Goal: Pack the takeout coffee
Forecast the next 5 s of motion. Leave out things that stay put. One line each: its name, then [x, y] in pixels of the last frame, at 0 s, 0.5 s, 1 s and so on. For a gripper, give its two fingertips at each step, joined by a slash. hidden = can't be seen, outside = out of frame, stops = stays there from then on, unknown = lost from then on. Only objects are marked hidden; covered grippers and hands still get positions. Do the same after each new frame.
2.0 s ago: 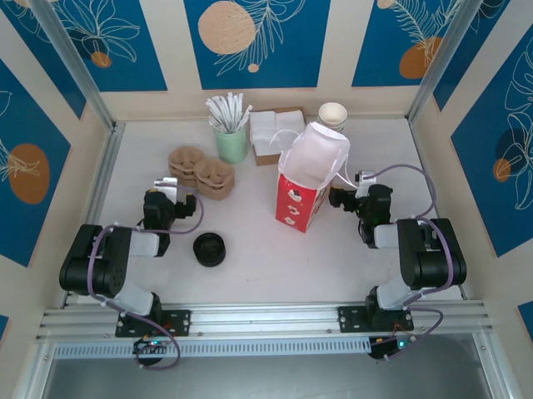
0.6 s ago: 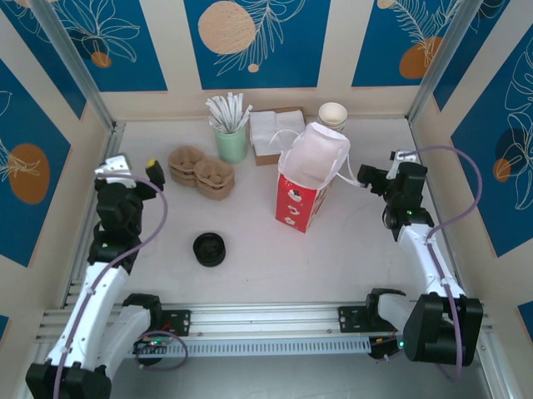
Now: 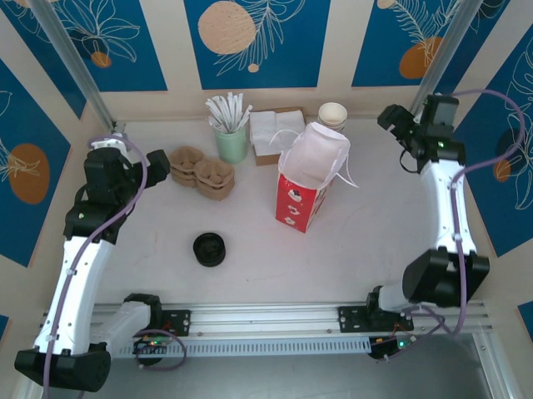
green paper cup: [331, 119] [331, 119] [331, 119] [331, 119] [329, 116] [352, 107] [376, 99] [370, 164] [352, 236] [314, 262] [279, 262]
robot's left gripper: [126, 167]/[158, 156] [146, 171]/[175, 161] [152, 176]/[179, 164] [152, 177]/[179, 165] [152, 178]/[179, 166] [150, 180]/[178, 168] [148, 180]/[176, 169] [153, 187]/[180, 178] [160, 211]/[186, 202] [169, 230]/[193, 220] [180, 242]/[205, 235]
robot's right gripper: [387, 117]/[409, 135] [351, 113]/[368, 125] [345, 109]/[354, 115] [343, 110]/[348, 114] [345, 109]/[345, 109] [351, 91]/[351, 92] [396, 80]/[396, 80] [407, 173]/[407, 173] [373, 237]/[374, 237] [333, 253]/[333, 254] [294, 252]/[295, 252]

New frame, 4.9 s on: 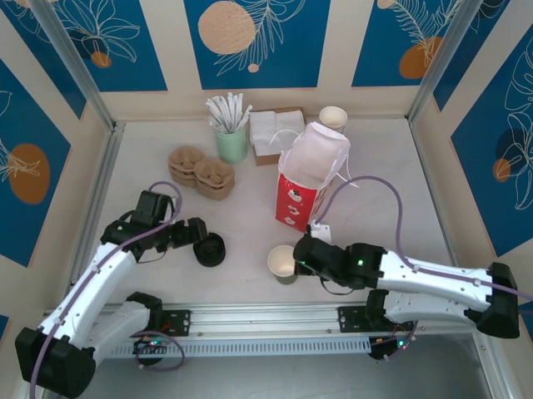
green paper cup: [283, 264] [264, 253] [257, 248] stops
black cup lid: [209, 248] [209, 248] [209, 248] [210, 247] [211, 246] [208, 238] [213, 221] [224, 219] [229, 219] [234, 219] [242, 219]
robot's left gripper: [179, 240]/[203, 232] [184, 246]/[205, 240] [189, 250]/[201, 247] [194, 250]/[200, 248] [195, 250]/[199, 249] [194, 244]/[196, 244] [198, 224]/[200, 224] [211, 220]/[213, 220] [215, 221]/[217, 221] [218, 219]/[220, 219] [219, 214]/[227, 214]
robot's right gripper: [301, 255]/[301, 255] [281, 245]/[282, 245] [275, 240]/[276, 240] [272, 237]/[273, 237] [270, 236]/[274, 237] [268, 230]/[279, 232] [250, 216]/[262, 217] [232, 219]/[247, 218] [237, 218]/[252, 218] [242, 213]/[253, 213] [253, 213]/[254, 213]

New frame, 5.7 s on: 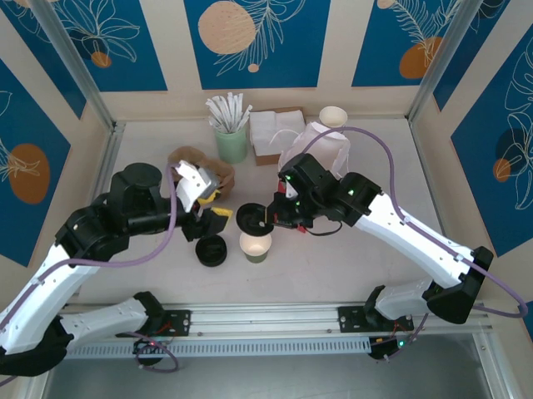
black cup lid: [254, 219] [261, 231] [261, 234] [261, 234] [263, 234] [262, 231] [254, 225] [247, 229] [248, 235] [250, 237] [252, 239]
robot's left gripper: [220, 196]/[231, 213] [238, 218]/[239, 244] [248, 226]/[247, 245] [249, 232]/[248, 241] [252, 234]/[252, 237] [252, 233]/[253, 234] [245, 221]/[246, 221] [236, 228]/[236, 228] [238, 229]/[238, 229] [239, 231]/[240, 231] [240, 235]/[242, 234]
robot's right gripper: [269, 219]/[270, 219] [274, 231]/[275, 231] [272, 234]/[273, 234] [274, 234]/[274, 234] [278, 226]/[287, 229] [298, 221]/[308, 225] [295, 231]/[305, 235] [283, 241]/[292, 244] [276, 240]/[287, 244] [272, 239]/[285, 243] [271, 238]/[283, 242]

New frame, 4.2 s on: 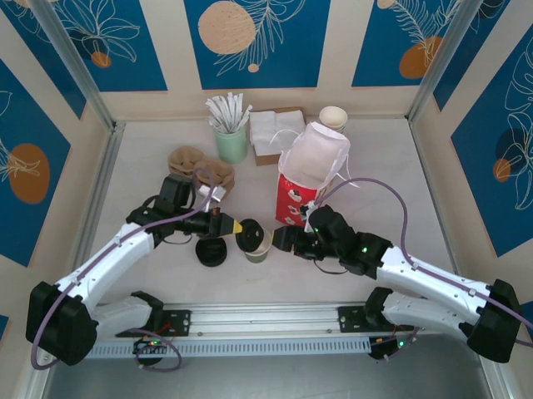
robot's left gripper: [239, 229]/[239, 229] [240, 232]/[240, 232] [240, 235]/[242, 234] [239, 239]/[243, 237] [238, 244]/[242, 241] [236, 246]/[242, 242] [232, 240]/[240, 238] [231, 239]/[240, 236] [234, 239]/[244, 236] [236, 242]/[247, 240] [236, 243]/[246, 242]
robot's right gripper: [273, 238]/[285, 242] [271, 238]/[284, 242] [269, 238]/[282, 242] [268, 239]/[280, 243] [267, 239]/[280, 244] [265, 239]/[278, 244] [260, 236]/[272, 241] [257, 238]/[270, 241] [260, 238]/[274, 241] stops

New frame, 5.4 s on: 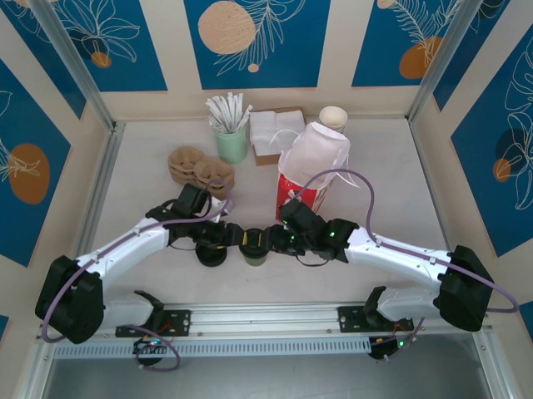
robot's left gripper: [236, 244]/[246, 242] [237, 244]/[246, 243] [239, 244]/[247, 244] [240, 245]/[247, 245] [240, 244]/[247, 244] [237, 244]/[245, 243] [236, 241]/[245, 240] [234, 229]/[245, 228] [218, 198]/[232, 197] [186, 188]/[203, 179] [184, 189]/[198, 176]
robot's right gripper: [263, 241]/[274, 243] [263, 242]/[273, 244] [263, 243]/[272, 244] [263, 243]/[272, 245] [263, 243]/[271, 245] [261, 242]/[273, 245] [262, 243]/[276, 246] [260, 237]/[275, 240] [254, 223]/[268, 225] [283, 205]/[296, 207] [312, 193]/[322, 198]

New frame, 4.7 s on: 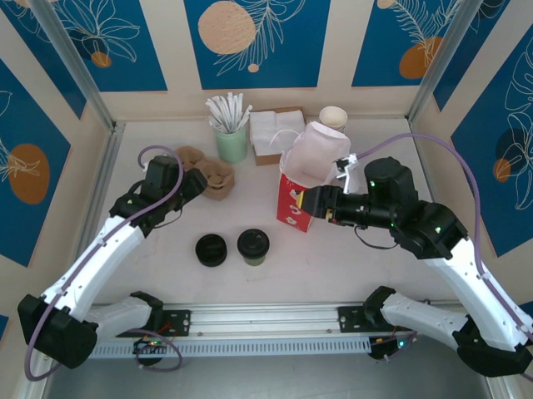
brown pulp cup carrier: [201, 169] [201, 169] [201, 169] [202, 169] [201, 151] [200, 128] [223, 123] [243, 132] [256, 140] [258, 141] [283, 145]
robot's left gripper: [183, 190]/[199, 179] [191, 190]/[203, 178] [202, 183]/[210, 175] [204, 177]/[208, 172] [204, 171]/[205, 170] [192, 147]/[193, 147] [214, 148]/[214, 148] [225, 160]/[225, 160] [235, 166]/[235, 166] [238, 164]/[240, 166] [233, 148]/[242, 169]
robot's right gripper: [298, 200]/[310, 203] [314, 193]/[323, 199] [318, 192]/[326, 198] [320, 191]/[328, 198] [320, 191]/[327, 198] [320, 183]/[326, 187] [304, 162]/[308, 161] [283, 171]/[285, 167] [279, 175]/[280, 171] [281, 171]/[281, 171] [303, 173]/[303, 173]

